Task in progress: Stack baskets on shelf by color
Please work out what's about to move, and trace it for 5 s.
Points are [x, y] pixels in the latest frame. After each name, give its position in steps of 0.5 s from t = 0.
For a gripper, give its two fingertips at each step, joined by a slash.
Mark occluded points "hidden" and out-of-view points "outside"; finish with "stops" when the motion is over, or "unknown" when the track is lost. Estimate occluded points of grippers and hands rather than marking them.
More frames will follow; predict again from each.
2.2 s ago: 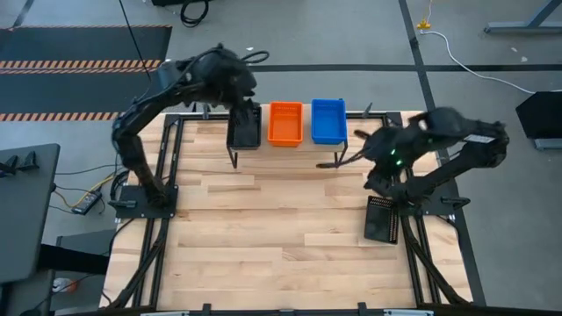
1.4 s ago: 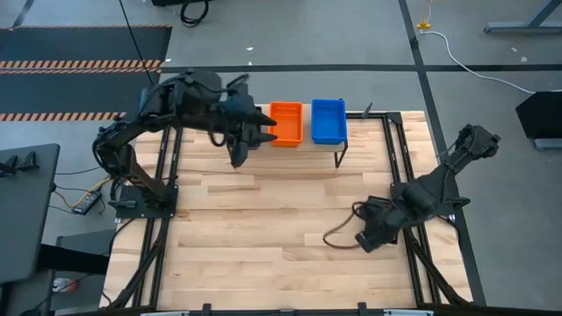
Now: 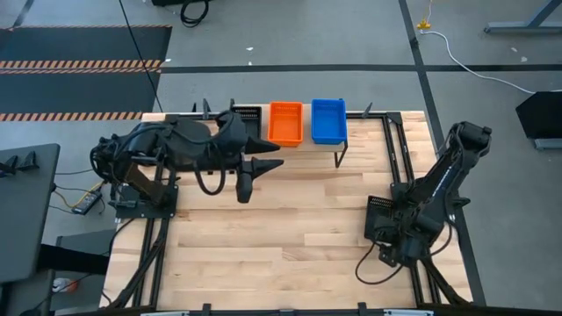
black plastic basket: [381, 219] [378, 218] [349, 207] [313, 185] [269, 153] [246, 137] [246, 128] [247, 119] [246, 119] [245, 124] [245, 126]
robot's left gripper: [279, 148]/[283, 161] [281, 151]/[284, 164] [280, 152]/[284, 165] [257, 123]/[262, 135] [228, 117]/[232, 129] [219, 120]/[222, 134] [212, 117]/[214, 131] stops
robot's right gripper: [380, 250]/[386, 237] [369, 242]/[374, 233] [352, 238]/[352, 237] [310, 201]/[310, 201] [263, 181]/[263, 181] [242, 160]/[242, 160] [239, 150]/[239, 150] [242, 137]/[242, 136] [241, 136]/[241, 135] [239, 140]/[241, 134] [240, 142]/[242, 134]

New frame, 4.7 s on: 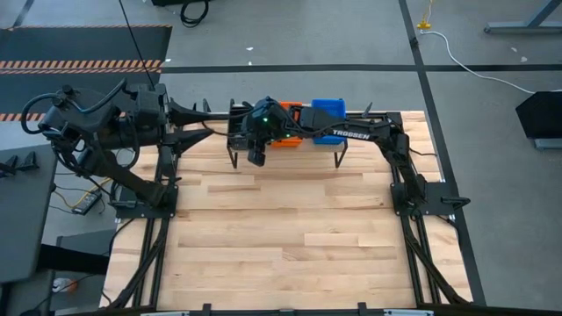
robot's left gripper: [212, 117]/[215, 131] [212, 118]/[215, 131] [212, 118]/[215, 131] [203, 120]/[206, 134] [200, 128]/[201, 129] [211, 152]/[211, 153] [218, 170]/[218, 170] [217, 175]/[217, 175] [218, 180]/[218, 180] [219, 174]/[219, 174] [220, 174]/[220, 175]
robot's right gripper: [240, 144]/[242, 135] [235, 137]/[237, 131] [237, 135]/[238, 130] [255, 132]/[256, 127] [291, 123]/[291, 123] [324, 133]/[324, 133] [343, 141]/[343, 141] [346, 147]/[346, 147] [349, 151]/[349, 151] [364, 150]/[363, 150] [365, 153]/[365, 153]

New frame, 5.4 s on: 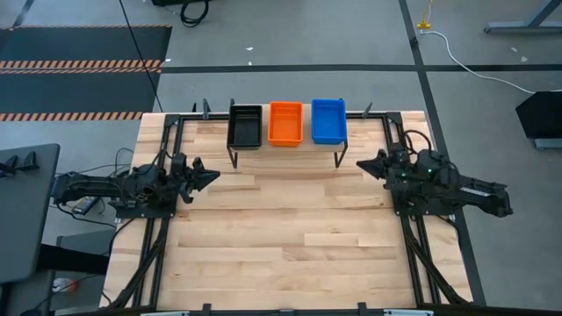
robot's right gripper: [356, 162]/[356, 162] [353, 176]/[353, 175] [347, 175]/[347, 175] [345, 187]/[345, 187] stops

